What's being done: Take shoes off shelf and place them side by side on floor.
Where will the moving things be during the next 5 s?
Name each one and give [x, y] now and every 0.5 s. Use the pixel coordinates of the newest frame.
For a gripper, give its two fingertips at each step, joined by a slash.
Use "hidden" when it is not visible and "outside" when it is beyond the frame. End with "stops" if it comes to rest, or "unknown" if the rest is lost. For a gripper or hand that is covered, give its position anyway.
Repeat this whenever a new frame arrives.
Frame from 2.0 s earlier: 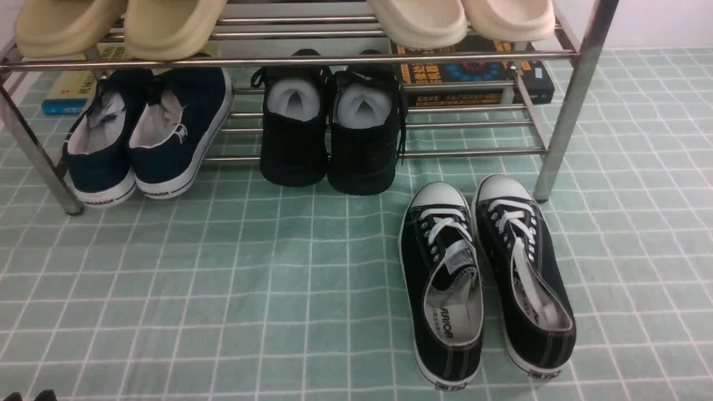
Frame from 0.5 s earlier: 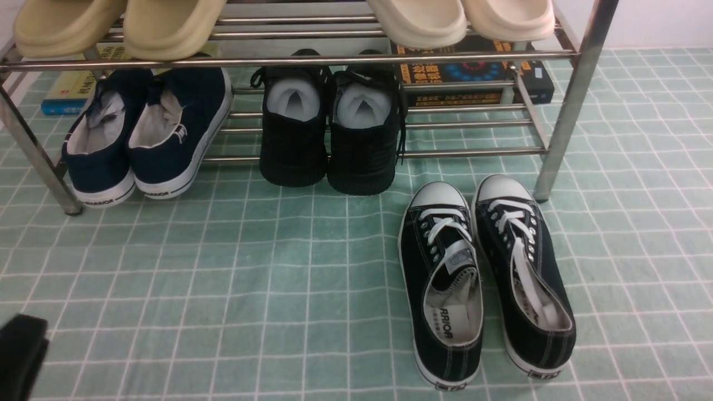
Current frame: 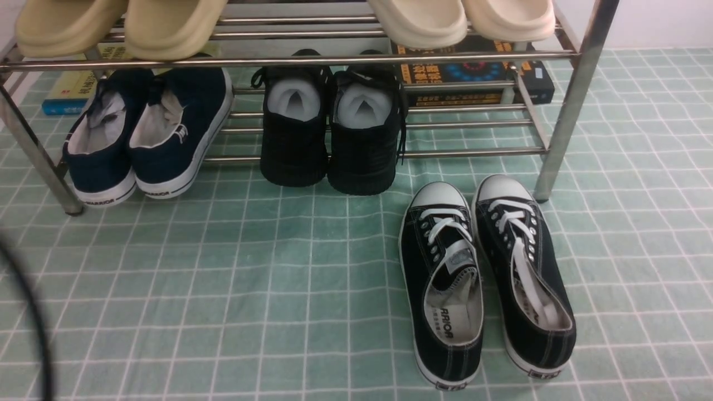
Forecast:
navy slip-on shoe: [107, 136] [107, 136] [107, 136] [107, 136] [107, 136] [86, 139] [51, 149] [21, 230] [32, 284] [32, 288] [37, 284]
robot's left gripper: outside outside outside [22, 132]/[52, 122] [46, 144]/[78, 132] [71, 151]/[75, 149] outside outside outside outside outside

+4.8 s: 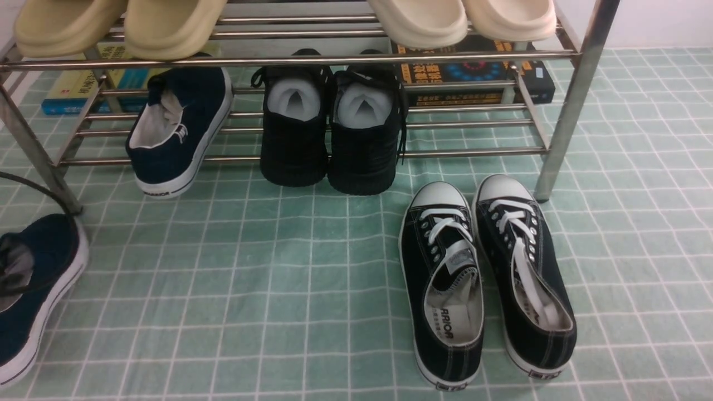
navy slip-on shoe: [35, 291] [41, 274] [39, 266] [28, 271] [22, 286] [22, 301] [22, 301] [22, 301] [22, 301] [31, 301] [45, 301]
robot's left gripper: outside outside outside outside outside outside outside outside outside/[28, 300] [15, 322]/[19, 321] [23, 317]/[26, 316]

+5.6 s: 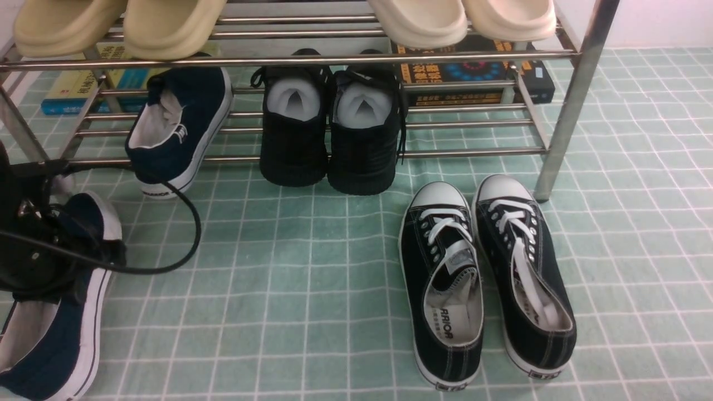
navy slip-on shoe: [180, 127] [180, 127] [180, 127] [180, 127] [180, 127] [180, 127] [177, 131] [173, 139] [155, 211] [146, 272] [149, 288]
robot's left gripper: [70, 292]/[73, 292] [47, 291]/[75, 288] outside outside [21, 240]/[46, 228] [67, 153]/[114, 130] [115, 147]/[147, 131] [137, 158]/[139, 157] [90, 222]/[92, 221] [95, 305]/[97, 304] [99, 334]/[101, 332]

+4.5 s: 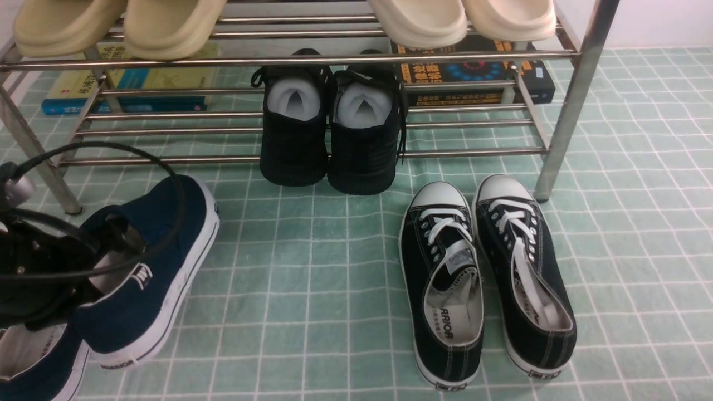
navy slip-on shoe: [146, 272] [149, 288] [152, 301] [153, 306] stops
robot's left gripper: [95, 305]/[97, 304] [99, 334]/[101, 332] [96, 329]/[100, 328] [77, 322]/[110, 306] [89, 259]/[89, 259] [200, 303]/[200, 303] [53, 256]/[53, 256] [20, 307]/[20, 307] [20, 336]/[22, 336] [18, 368]/[21, 368] outside

